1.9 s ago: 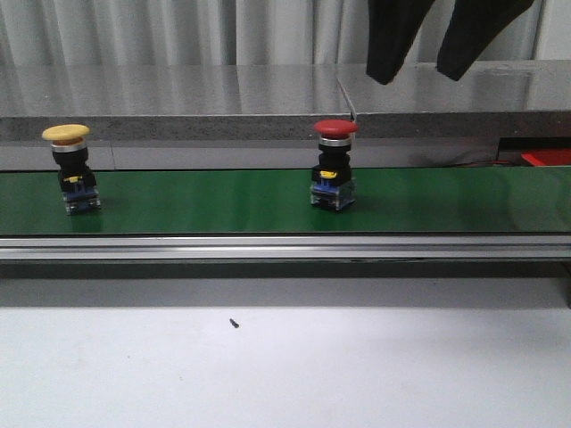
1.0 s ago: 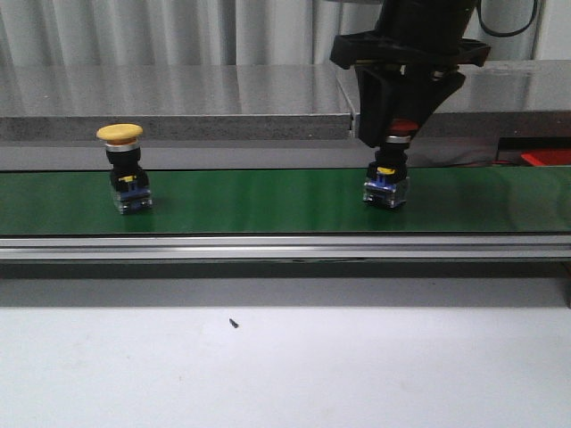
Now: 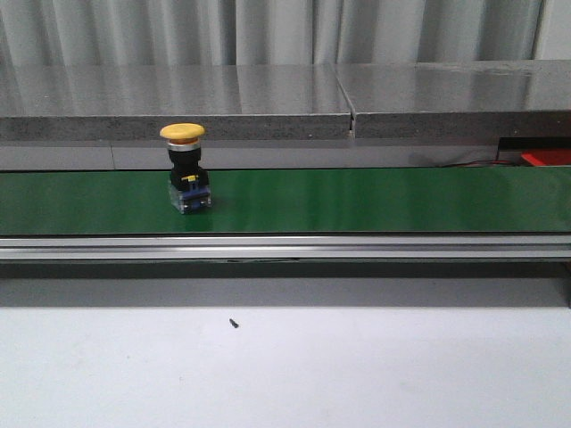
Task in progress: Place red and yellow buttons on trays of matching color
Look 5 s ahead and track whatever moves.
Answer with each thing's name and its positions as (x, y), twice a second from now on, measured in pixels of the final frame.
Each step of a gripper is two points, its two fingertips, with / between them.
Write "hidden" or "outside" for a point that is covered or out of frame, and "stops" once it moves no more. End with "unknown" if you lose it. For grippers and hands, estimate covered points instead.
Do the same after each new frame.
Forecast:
yellow push button: (186, 169) (217, 169) (247, 168) (275, 168) (304, 168) (334, 168) (364, 167) (394, 167) (424, 166) hidden hidden
robot's right gripper: outside outside outside outside outside outside (530, 28)/outside (466, 88)/(521, 92) (423, 146)/(472, 149) (420, 139)/(449, 140) (524, 122)/(557, 126)

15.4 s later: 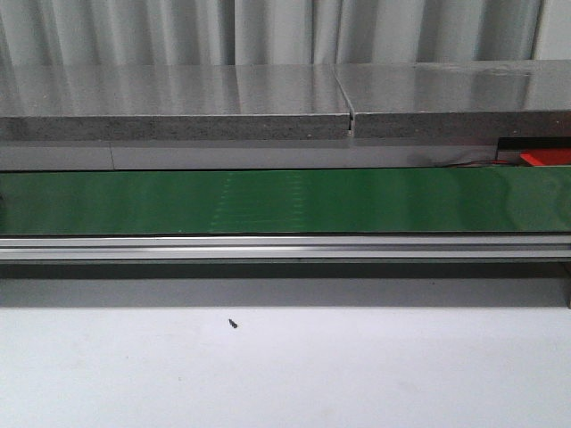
red push button: hidden hidden hidden (48, 166) (74, 166) (102, 166) (129, 166) (155, 165) (182, 165) (209, 165) (237, 165)

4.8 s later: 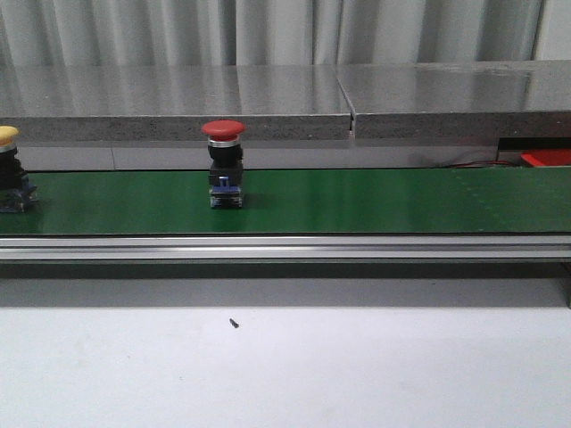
red push button: (226, 165) (253, 164) (282, 164) (308, 164) (331, 163) (361, 148) (400, 103) hidden hidden hidden hidden
yellow push button: (7, 169) (31, 169) (59, 169) (84, 169) (108, 169) (132, 169) (157, 169) (184, 168) (216, 168) (246, 168) (277, 167)
robot's right gripper: outside (559, 48)/outside (388, 54)/(448, 65) (333, 83)/(392, 96) (311, 119)/(365, 130) (325, 144)/(357, 149) (463, 37)/(498, 42) outside outside outside outside

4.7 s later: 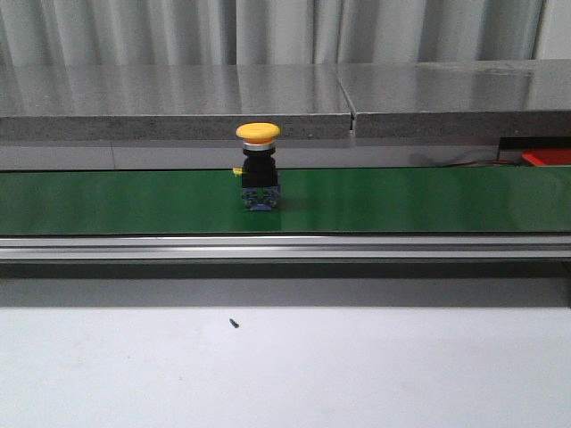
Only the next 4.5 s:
yellow push button: (260, 168) (289, 167) (311, 167) (341, 167) (368, 166) (398, 166) (425, 166) (447, 166) hidden hidden
robot's right gripper: outside outside outside outside outside (482, 60)/(544, 69) (429, 125)/(487, 135) (428, 150)/(460, 155) (510, 95)/(546, 102) outside

